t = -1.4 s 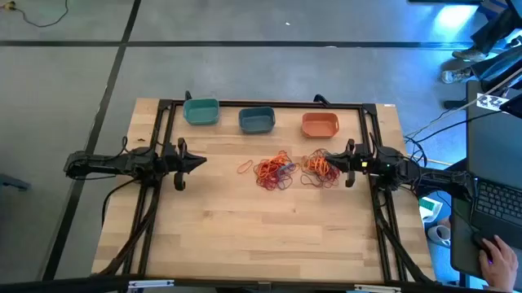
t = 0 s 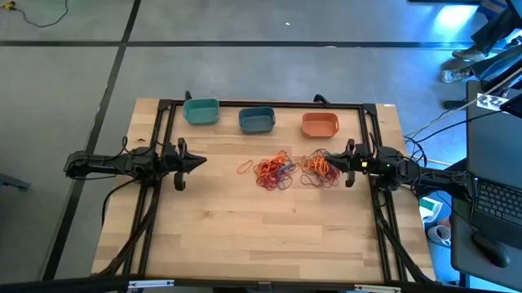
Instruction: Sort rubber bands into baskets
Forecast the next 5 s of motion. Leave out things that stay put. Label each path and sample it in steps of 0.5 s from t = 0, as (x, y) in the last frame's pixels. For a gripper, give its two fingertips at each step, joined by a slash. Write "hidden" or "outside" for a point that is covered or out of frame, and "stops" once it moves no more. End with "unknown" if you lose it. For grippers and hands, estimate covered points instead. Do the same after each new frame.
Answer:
orange rubber band: (312, 163) (312, 163) (312, 163) (312, 163) hidden hidden hidden (311, 156) hidden hidden (313, 126)
robot's left gripper: (206, 160)/(206, 160) (206, 160)/(206, 160) (203, 152)/(203, 152) (208, 144)/(208, 144) (212, 143)/(212, 143) (215, 145)/(215, 146) (216, 148)/(216, 148) (216, 146)/(216, 146) (226, 146)/(226, 146) (231, 149)/(231, 150) (231, 149)/(231, 150)
robot's right gripper: (325, 159)/(325, 159) (325, 159)/(325, 158) (327, 151)/(327, 151) (319, 149)/(319, 148) (306, 155)/(307, 154) (305, 164)/(310, 159) (307, 159)/(308, 159) (311, 128)/(311, 128) (321, 118)/(321, 117) (319, 125)/(325, 119) (310, 165)/(313, 157)

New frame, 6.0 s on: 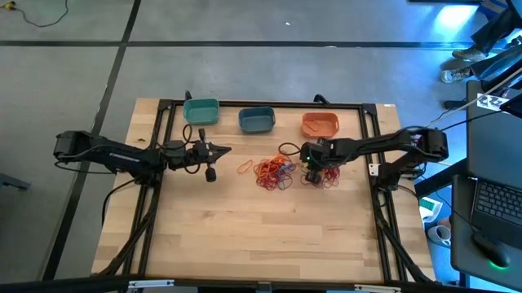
robot's right gripper: (310, 163)/(310, 162) (307, 151)/(307, 151) (308, 149)/(309, 149) (306, 161)/(309, 155) (309, 158)/(310, 156) (304, 141)/(304, 141) (309, 128)/(309, 127) (304, 154)/(307, 149) (306, 149)/(306, 149) (310, 141)/(310, 140) (305, 143)/(305, 142)

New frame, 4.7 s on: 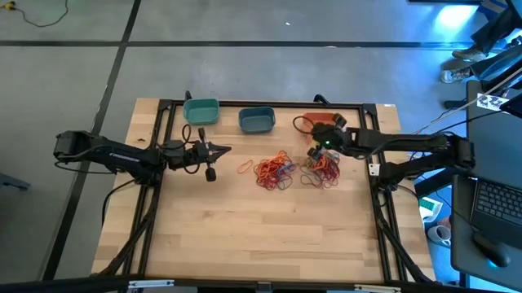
robot's right gripper: (314, 131)/(315, 131) (304, 147)/(305, 146) (295, 154)/(299, 146) (289, 155)/(293, 148) (294, 158)/(298, 150) (297, 157)/(301, 150) (298, 161)/(300, 156) (299, 152)/(299, 151) (298, 144)/(298, 143) (303, 132)/(304, 131) (320, 120)/(320, 120)

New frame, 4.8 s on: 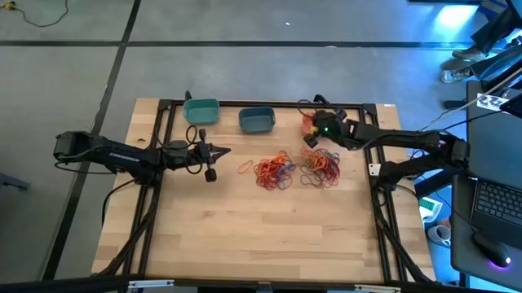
orange rubber band: (245, 167) (245, 167) (245, 167) (245, 167) (245, 167) (245, 167) (244, 167) (244, 167) (253, 165) (270, 164) hidden
robot's right gripper: (314, 120)/(314, 120) (322, 123)/(322, 123) (318, 128)/(323, 125) (295, 145)/(299, 138) (272, 156)/(274, 147) (251, 164)/(253, 156) (251, 167)/(252, 159) (251, 163)/(251, 162) (255, 156)/(255, 156) (278, 144)/(278, 143) (315, 127)/(316, 126)

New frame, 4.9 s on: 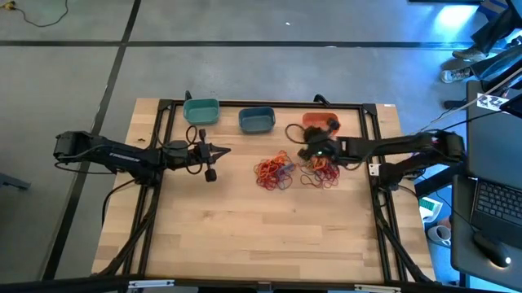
robot's right gripper: (308, 129)/(308, 129) (326, 124)/(326, 124) (318, 129)/(324, 125) (301, 155)/(305, 147) (300, 158)/(304, 151) (305, 158)/(306, 155) (302, 147)/(302, 147) (317, 124)/(317, 123) (318, 122)/(320, 120) (300, 145)/(304, 139) (300, 156)/(304, 149)

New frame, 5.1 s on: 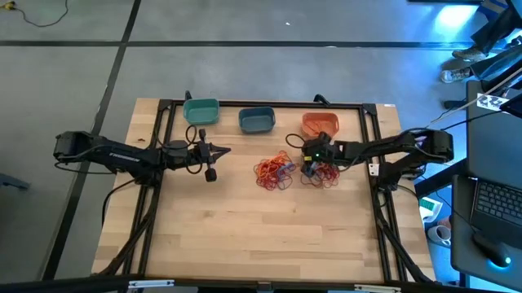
robot's right gripper: (301, 156)/(305, 150) (306, 152)/(307, 150) (310, 143)/(310, 143) (320, 130)/(320, 130) (328, 123)/(328, 123) (326, 118)/(327, 117) (309, 139)/(313, 133) (314, 163)/(317, 158) (318, 167)/(322, 161) (319, 166)/(321, 163) (321, 158)/(321, 158)

